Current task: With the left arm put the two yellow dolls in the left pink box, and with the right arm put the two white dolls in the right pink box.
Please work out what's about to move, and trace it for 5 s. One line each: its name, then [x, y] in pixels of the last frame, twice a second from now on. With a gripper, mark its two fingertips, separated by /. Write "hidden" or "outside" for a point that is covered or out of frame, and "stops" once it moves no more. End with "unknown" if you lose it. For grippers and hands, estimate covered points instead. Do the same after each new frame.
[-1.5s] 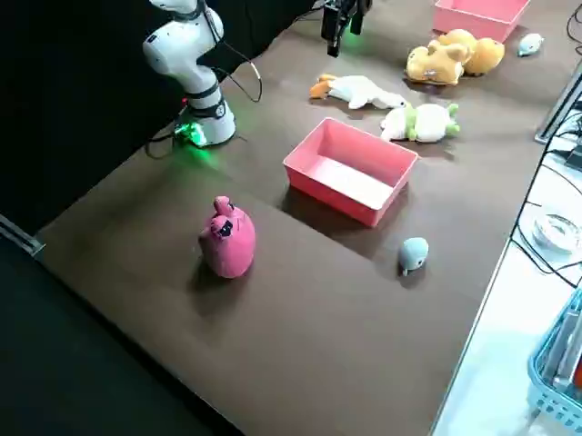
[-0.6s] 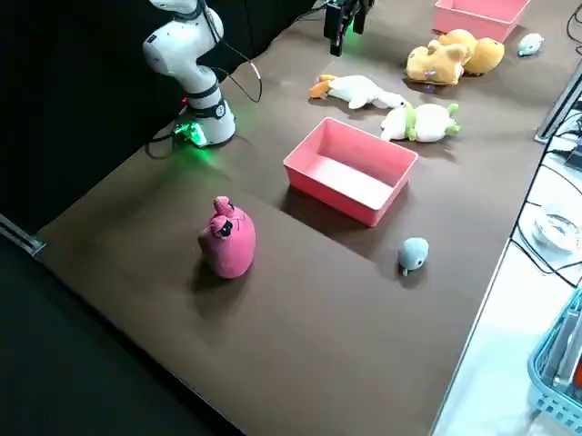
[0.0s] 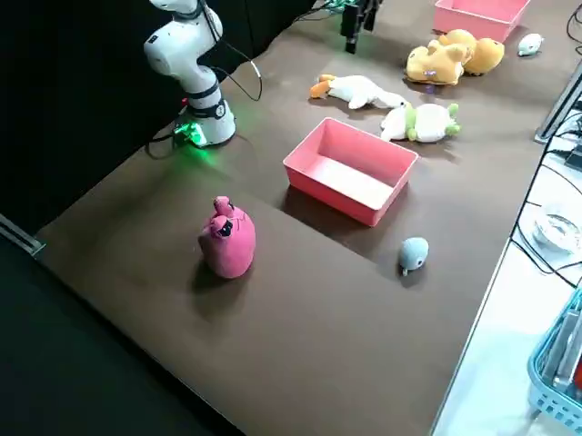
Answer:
white and green plush doll: [419, 123] [419, 123] [419, 123] [419, 123] [419, 124] [419, 122] [417, 108] [406, 106] [379, 125] [351, 145] [342, 152]
yellow plush animal: [436, 64] [436, 64] [436, 64] [436, 65] [436, 65] [437, 63] [439, 54] [440, 47] hidden hidden hidden
yellow plush duck: [475, 52] [475, 52] [475, 52] [475, 52] [475, 52] [475, 52] [475, 52] [472, 51] [462, 48] [452, 45] [449, 45]
left gripper: [350, 53]/[368, 30] [378, 74]/[391, 56] [407, 96]/[414, 82] [426, 113]/[429, 103] [426, 120]/[427, 111] [425, 123]/[425, 114] [422, 106]/[423, 98] [411, 101]/[414, 93] [385, 119]/[389, 111] [359, 137]/[364, 129] [352, 126]/[357, 117]
right gripper: outside outside outside [464, 52]/[468, 42] [458, 58]/[462, 49] [454, 60]/[458, 52] [456, 49]/[460, 42] [457, 41]/[461, 35] outside outside outside

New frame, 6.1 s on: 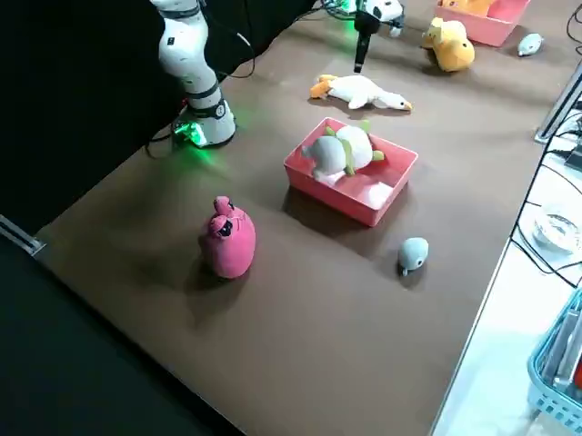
white and green plush doll: [341, 152] [341, 151] [341, 151] [341, 151] [339, 157] [337, 162] stops
white plush goose: [358, 93] [360, 92] [361, 92] [363, 93] [369, 113] [374, 132] [375, 148] stops
yellow plush duck: [449, 45] [449, 45] [449, 45] [449, 45] [450, 45] [450, 45] [453, 45] [459, 32] [467, 17] [474, 2] [483, 3]
left gripper: [357, 72]/[362, 60] [360, 78]/[364, 68] [363, 85]/[366, 76] [366, 92]/[368, 85] [375, 111]/[378, 104] [383, 130]/[388, 123] [387, 148]/[394, 141] [391, 150]/[397, 140] [396, 149]/[400, 137] [401, 148]/[404, 133] [389, 105]/[397, 86]
right gripper: outside outside outside [471, 41]/[482, 32] [463, 45]/[475, 36] [456, 50]/[467, 41] [461, 49]/[468, 43] outside outside outside outside

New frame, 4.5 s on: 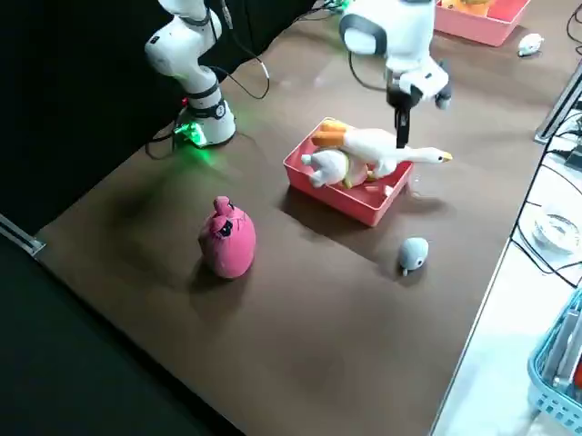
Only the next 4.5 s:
yellow plush duck: [475, 1] [483, 3] [492, 6] stops
left gripper: [401, 148]/[404, 133] [388, 102]/[397, 83] [375, 56]/[389, 33] [367, 46]/[384, 23] [360, 41]/[380, 19] [356, 38]/[378, 16] stops

